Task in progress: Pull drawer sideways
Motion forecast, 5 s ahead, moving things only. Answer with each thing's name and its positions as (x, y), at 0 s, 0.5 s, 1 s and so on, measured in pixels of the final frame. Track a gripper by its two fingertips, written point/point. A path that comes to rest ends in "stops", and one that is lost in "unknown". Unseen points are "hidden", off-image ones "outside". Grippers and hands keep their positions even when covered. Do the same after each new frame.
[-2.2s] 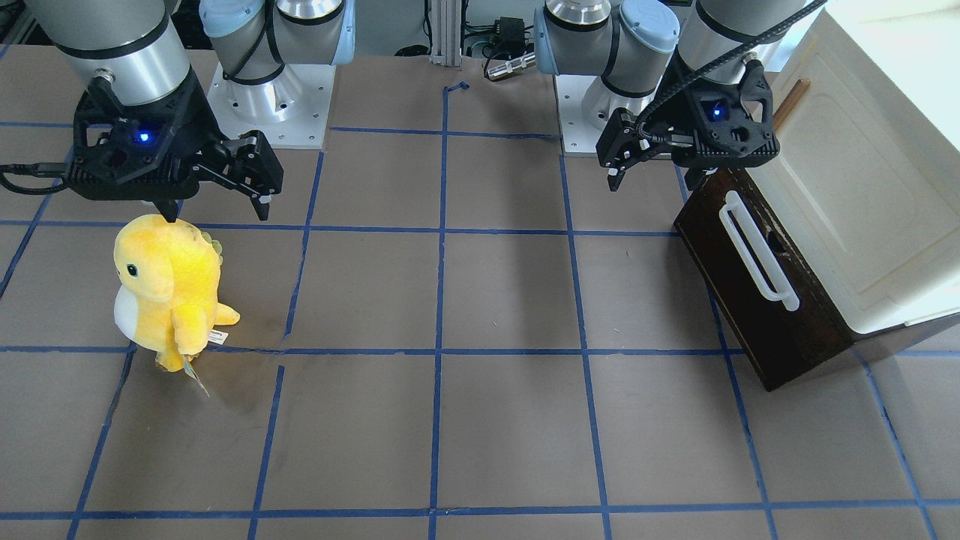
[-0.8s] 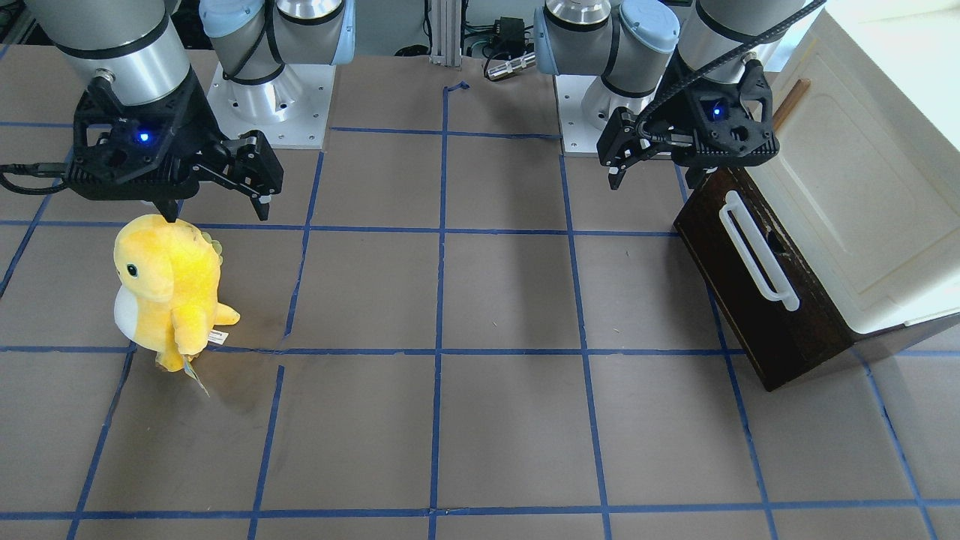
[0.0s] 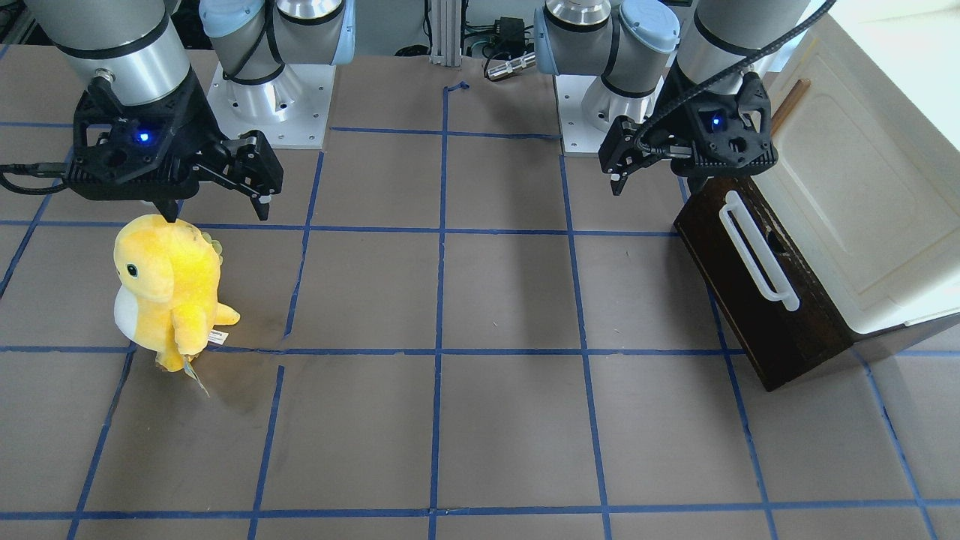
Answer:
robot's left gripper: (695, 193)/(625, 198) (716, 212)/(650, 221) (744, 222)/(682, 234) (764, 238)/(707, 252) (777, 253)/(725, 262) (774, 258)/(726, 262) (768, 254)/(726, 257) (767, 250)/(723, 255) (767, 244)/(719, 254) (764, 246)/(730, 253) (756, 247)/(743, 250)

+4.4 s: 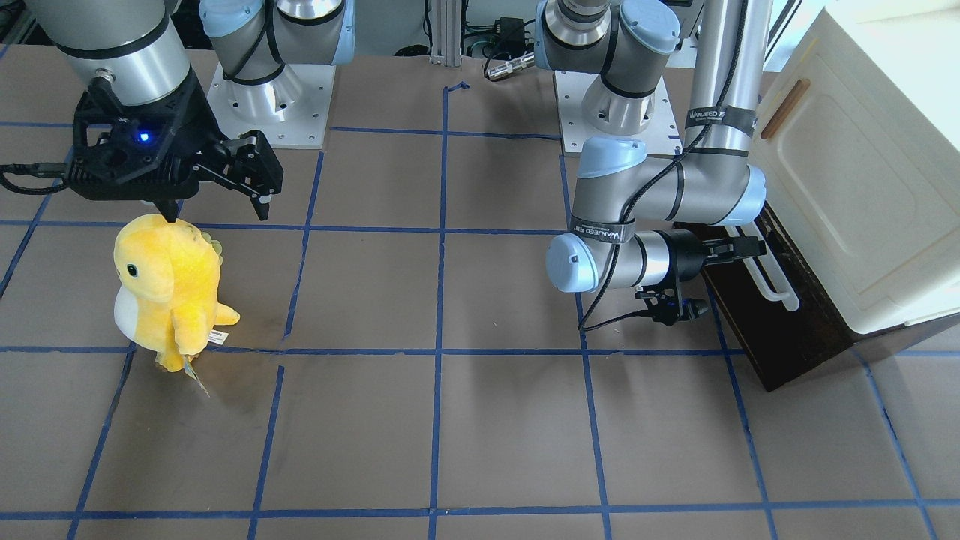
dark brown drawer with white handle: (822, 253) (822, 253) (822, 253) (821, 254) (818, 255) (814, 255) (809, 256) (805, 257) (801, 257) (797, 258) (791, 259)
robot's left gripper: (766, 245)/(726, 254) (755, 247)/(743, 250) (758, 246)/(745, 249) (756, 247)/(743, 250) (752, 248)/(740, 251) (746, 250)/(733, 252) (742, 250)/(729, 252) (740, 250)/(727, 252) (737, 250)/(725, 252) (733, 251)/(721, 253) (726, 252)/(714, 254)

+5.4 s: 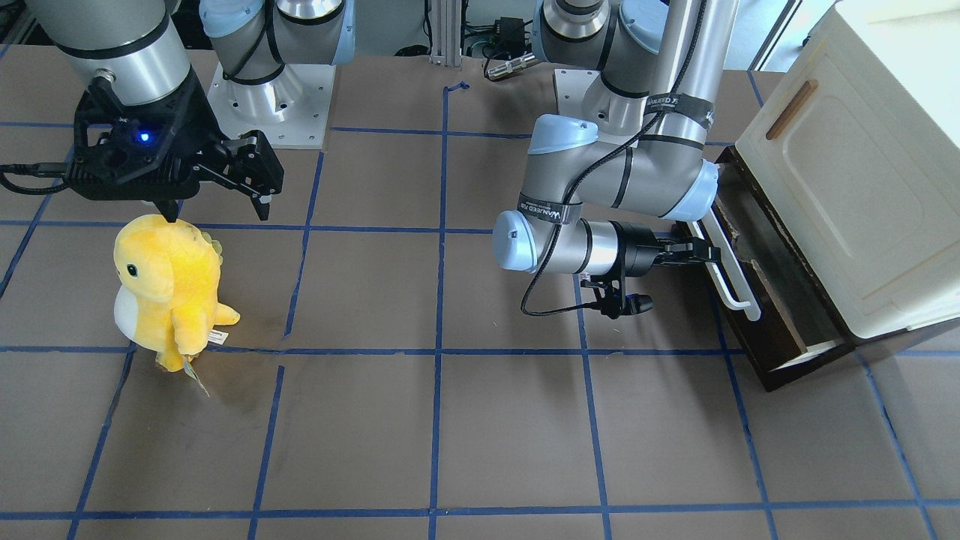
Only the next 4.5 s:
dark brown drawer with white handle: (786, 260) (777, 261) (772, 261) stops
robot's left gripper: (721, 254)/(709, 256) (713, 256)/(701, 258) (704, 256)/(692, 258) (703, 256)/(692, 258) (701, 257)/(690, 258) (705, 252)/(677, 257) (691, 236)/(636, 243) (660, 190)/(592, 193) (657, 155)/(586, 152) (663, 160)/(593, 154)

